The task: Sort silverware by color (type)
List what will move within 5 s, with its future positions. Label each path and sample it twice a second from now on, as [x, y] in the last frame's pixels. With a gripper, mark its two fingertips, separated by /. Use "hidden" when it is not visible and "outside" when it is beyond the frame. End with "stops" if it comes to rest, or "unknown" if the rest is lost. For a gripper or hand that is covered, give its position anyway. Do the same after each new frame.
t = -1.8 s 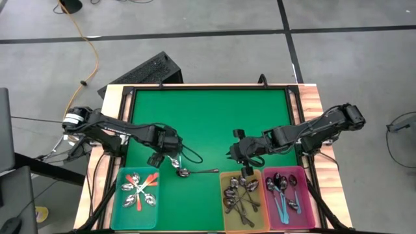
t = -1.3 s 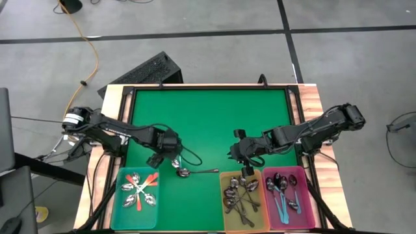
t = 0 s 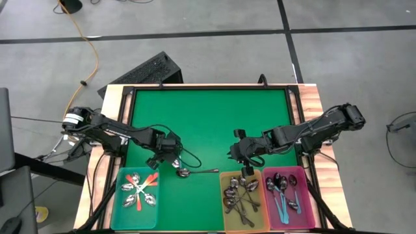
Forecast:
robot's left gripper: [171, 153]/[168, 157] [170, 153]/[170, 153] [170, 150]/[170, 151] [172, 154]/[167, 157] [170, 155]/[164, 158] [170, 154]/[169, 155] [169, 154]/[169, 154] [175, 150]/[175, 150] [175, 147]/[175, 147] [175, 147]/[175, 147] [165, 160]/[165, 160]

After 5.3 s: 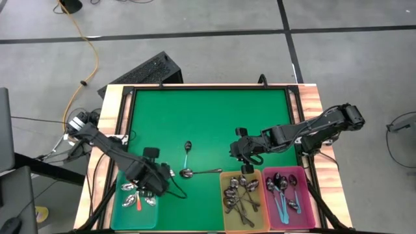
silver spoon with red handle: [162, 170] [149, 181] [144, 187] [140, 190] stops
robot's left gripper: [155, 172]/[155, 172] [146, 186]/[146, 186] [142, 193]/[142, 193] [136, 194]/[136, 194] [135, 194]/[135, 194] [136, 193]/[138, 197] [138, 193]/[141, 199] [155, 179]/[157, 186] [168, 157]/[170, 163] [179, 155]/[179, 162] [179, 152]/[179, 158]

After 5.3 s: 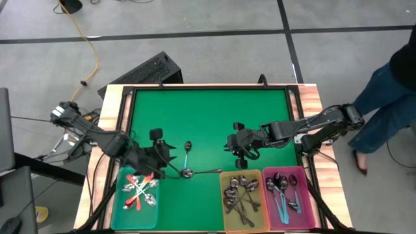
dark spoon with blue handle: [187, 155] [187, 155] [187, 155] [187, 155] [187, 155] [187, 155] [186, 155] [185, 154] [184, 154] [189, 153] [202, 156]
robot's left gripper: [176, 149]/[177, 156] [179, 149]/[180, 156] [181, 148]/[181, 155] [181, 148]/[181, 155] [180, 143]/[181, 149] [184, 140]/[186, 145] [183, 145]/[187, 150] [184, 149]/[188, 153] [186, 151]/[187, 153] [192, 150]/[192, 150] [208, 150]/[208, 150]
robot's right gripper: [224, 151]/[224, 147] [220, 150]/[220, 147] [213, 145]/[213, 141] [203, 153]/[203, 149] [208, 158]/[207, 155] [216, 167]/[215, 164] [227, 180]/[227, 177] [229, 185]/[229, 181] [229, 185]/[228, 181] [231, 187]/[230, 184] [251, 168]/[252, 164]

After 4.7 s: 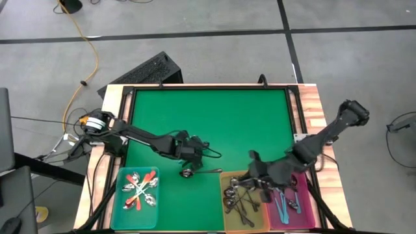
dark spoon with blue handle: [194, 152] [208, 159] [207, 165] [206, 167] [206, 167] [206, 167] [212, 170] [258, 186] [282, 191] [284, 196] [284, 198]
robot's left gripper: [197, 150]/[197, 150] [213, 156]/[213, 156] [211, 165]/[211, 165] [210, 166]/[210, 166] [210, 167]/[210, 167] [210, 167]/[210, 167] [209, 165]/[208, 168] [198, 158]/[197, 164] [190, 148]/[189, 153] [191, 145]/[190, 151] [191, 142]/[191, 148]
robot's right gripper: [239, 186]/[238, 182] [250, 161]/[250, 157] [228, 165]/[230, 150] [217, 166]/[216, 151] [215, 166]/[214, 154] [213, 161]/[212, 157] [219, 164]/[219, 164] [263, 178]/[263, 178] [286, 195]/[286, 194] [286, 191]/[286, 191] [282, 190]/[282, 184]

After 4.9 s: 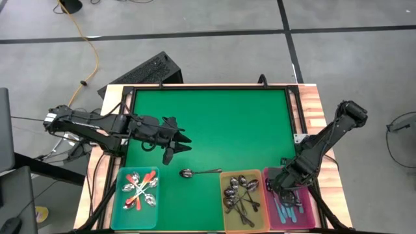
dark metal spoon: [200, 172] [200, 172] [200, 172] [200, 172] [200, 172] [197, 167] [205, 136] [216, 132] [217, 132] [221, 127] [226, 121]
robot's left gripper: [191, 143]/[191, 148] [193, 137]/[193, 146] [201, 157]/[201, 166] [201, 165]/[200, 173] [199, 171]/[199, 175] [196, 166]/[196, 166] [203, 136]/[203, 136] [215, 133]/[215, 133] [218, 131]/[218, 131] stops
robot's right gripper: [282, 189]/[282, 185] [281, 190]/[282, 181] [277, 183]/[278, 175] [275, 181]/[277, 173] [275, 181]/[276, 172] [271, 176]/[272, 168] [253, 147]/[257, 138] [231, 140]/[235, 130] [218, 137]/[223, 127] [216, 127]/[219, 120] [219, 123]/[219, 123]

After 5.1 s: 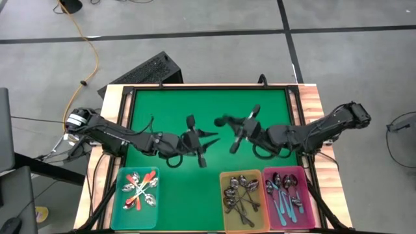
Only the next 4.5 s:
dark metal spoon: [228, 120] [246, 138] [243, 187] [242, 199] [242, 203] stops
robot's left gripper: [218, 133]/[219, 136] [210, 140]/[211, 146] [205, 155]/[204, 161] [204, 159]/[203, 165] [204, 160]/[203, 166] [187, 149]/[186, 155] [167, 132]/[165, 138] [168, 135]/[164, 140] [163, 132]/[159, 136] [160, 132]/[158, 135]
robot's right gripper: [223, 119]/[223, 119] [243, 128]/[243, 128] [238, 179]/[239, 179] [236, 195]/[236, 195] [237, 195]/[238, 192] [237, 179]/[238, 170] [275, 135]/[273, 124] [279, 123]/[277, 115] [277, 129]/[274, 122] [268, 130]/[268, 124]

